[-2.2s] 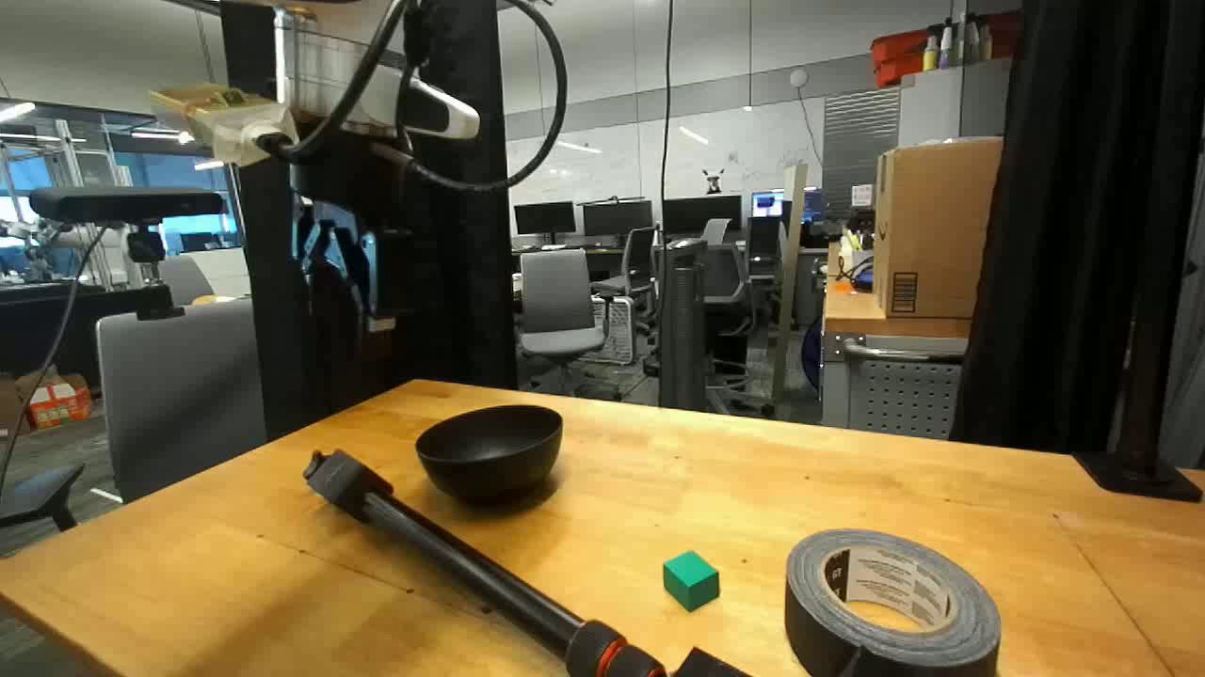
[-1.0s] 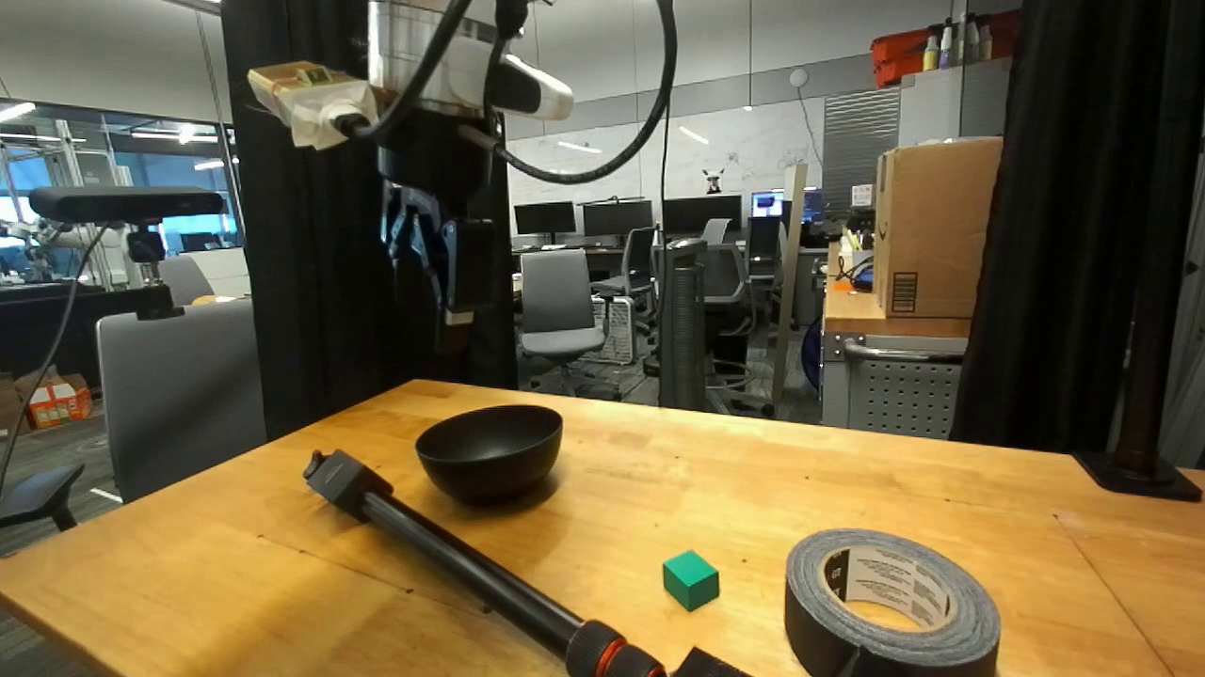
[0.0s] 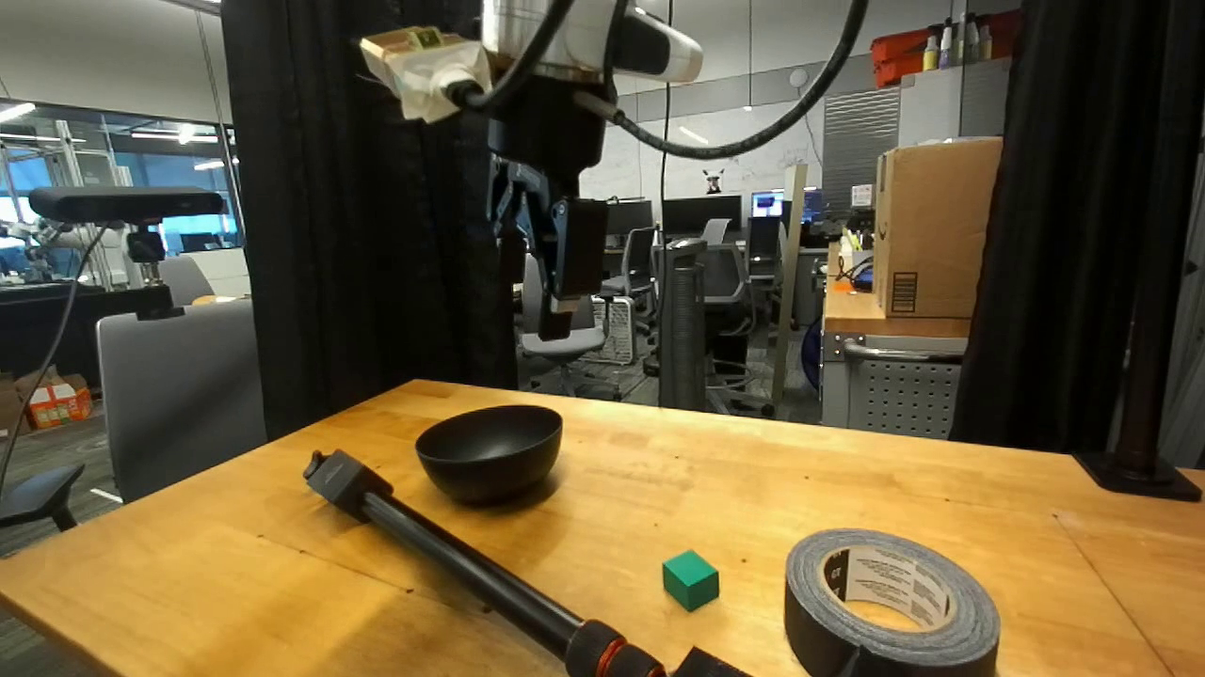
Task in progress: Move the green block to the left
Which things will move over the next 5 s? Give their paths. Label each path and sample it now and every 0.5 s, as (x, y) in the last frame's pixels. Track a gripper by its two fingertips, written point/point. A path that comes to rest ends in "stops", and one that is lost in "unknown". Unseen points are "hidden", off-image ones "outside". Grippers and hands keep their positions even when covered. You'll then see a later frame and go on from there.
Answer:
gripper: (553, 338)/(511, 288) (593, 388)/(547, 334) (645, 440)/(597, 376) (658, 490)/(612, 415) (659, 545)/(612, 460) (727, 605)/(660, 512) (742, 602)/(666, 522) (702, 552)/(632, 493) (674, 573)/(613, 507) (679, 591)/(617, 523) (705, 577)/(642, 513)

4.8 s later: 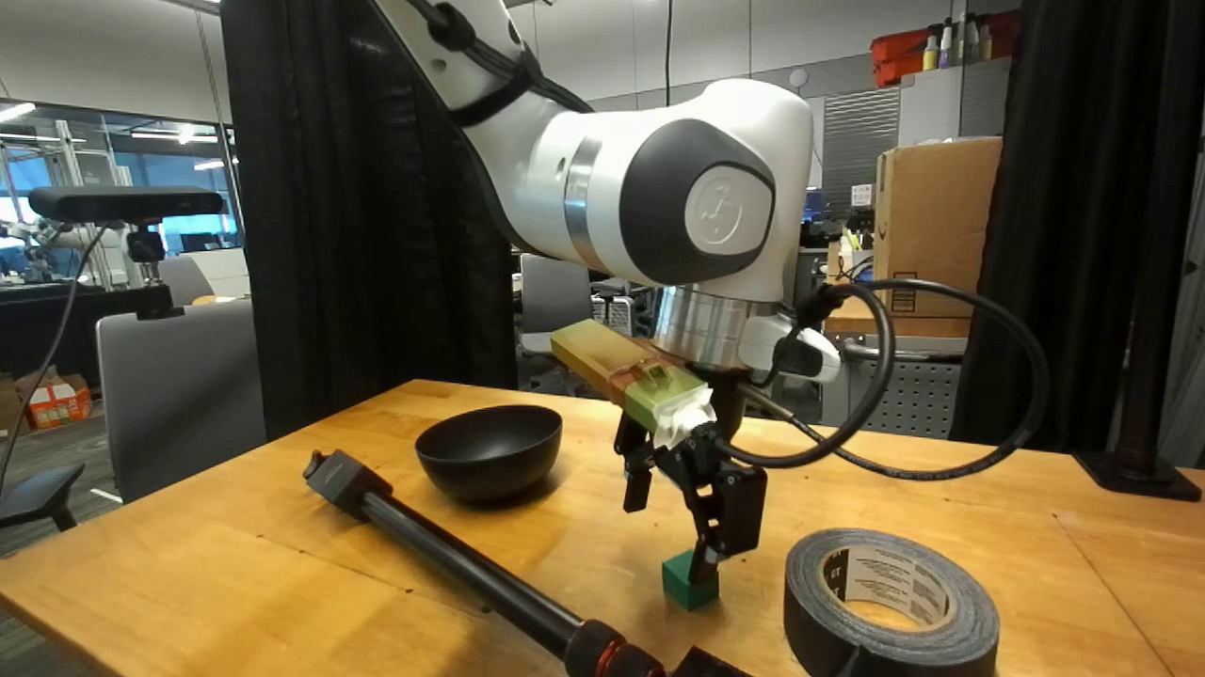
green block: (691, 579) (691, 579) (688, 578) (679, 571) (669, 566) (639, 520) (611, 484) (606, 465) (624, 430) (639, 423) (642, 421)
gripper: (696, 581)/(633, 515) (711, 584)/(648, 519) (712, 603)/(652, 536) (692, 597)/(662, 562) (685, 593)/(658, 562) (649, 537)/(626, 513) (621, 499)/(599, 481) (611, 479)/(589, 464) (634, 439)/(612, 427) (650, 434)/(628, 423) (652, 432)/(631, 421)

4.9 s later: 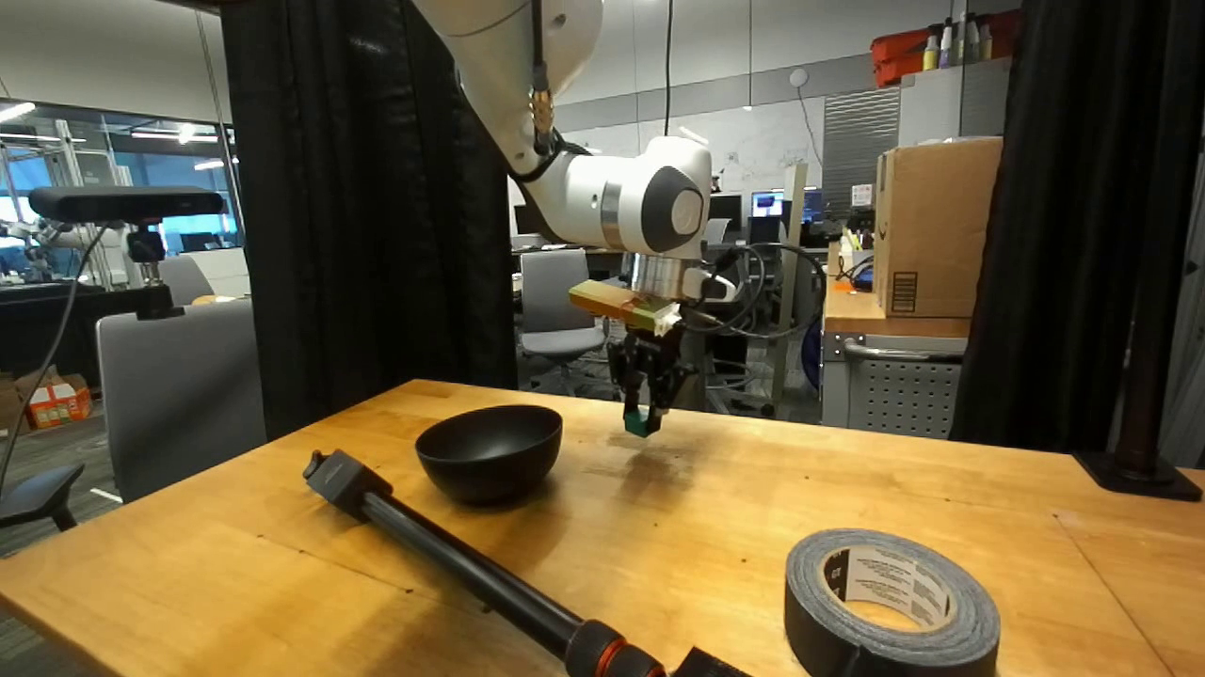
gripper: (652, 432)/(631, 422) (652, 430)/(631, 419) (646, 426)/(626, 416) (643, 420)/(624, 409) (645, 420)/(626, 409) (643, 423)/(626, 412) (641, 424)/(624, 413) (638, 426)/(621, 414) (646, 424)/(614, 401) stops

